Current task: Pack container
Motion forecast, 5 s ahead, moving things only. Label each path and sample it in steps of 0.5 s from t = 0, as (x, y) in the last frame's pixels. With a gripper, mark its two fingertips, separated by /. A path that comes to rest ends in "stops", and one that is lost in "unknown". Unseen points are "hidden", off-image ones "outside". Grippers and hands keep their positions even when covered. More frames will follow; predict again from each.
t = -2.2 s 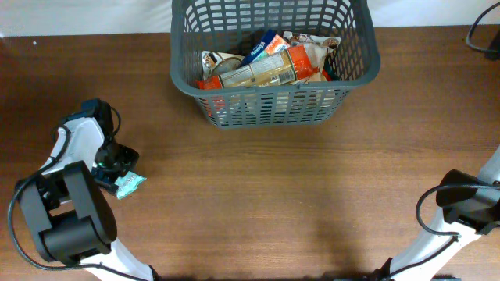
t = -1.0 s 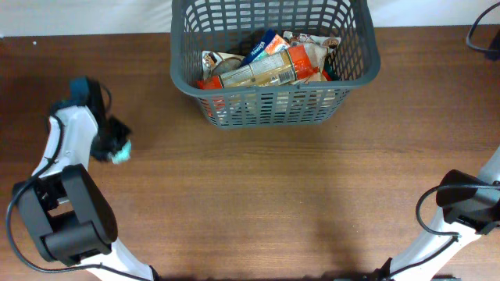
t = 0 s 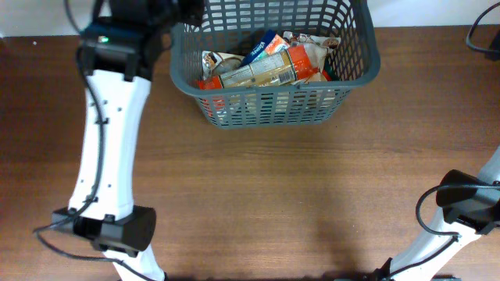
robot's left gripper: outside (226, 15)/(228, 15) (226, 34)/(233, 36) (216, 32)/(239, 40) (201, 9)/(233, 19) (93, 13)/(141, 20) (48, 61)/(101, 62) (13, 86)/(84, 83) (16, 87)/(86, 84) stops

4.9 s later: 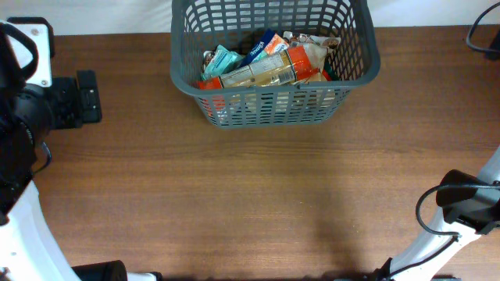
robot's right gripper: outside outside outside (498, 44)/outside (473, 44)/outside (425, 82)/(482, 91) (387, 133)/(437, 136) (373, 151)/(418, 153) (367, 163)/(411, 165) (368, 159)/(413, 159) (365, 161)/(407, 160)

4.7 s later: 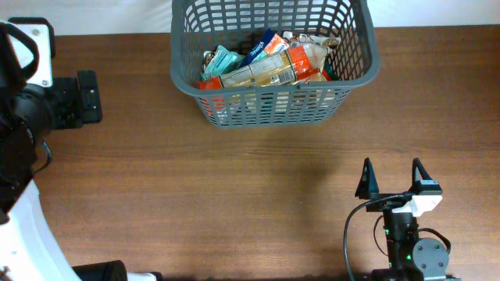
robot's left gripper: (19, 89)/(89, 86) (19, 89)/(89, 86) (19, 89)/(89, 86) (19, 89)/(88, 86) (19, 89)/(88, 86) (35, 60)/(104, 60) (115, 130)/(166, 137) (122, 158)/(168, 161) (125, 174)/(168, 173) (119, 177)/(162, 173) (102, 172)/(148, 164)
robot's right gripper: (368, 159)/(412, 159) (361, 164)/(402, 165) stops

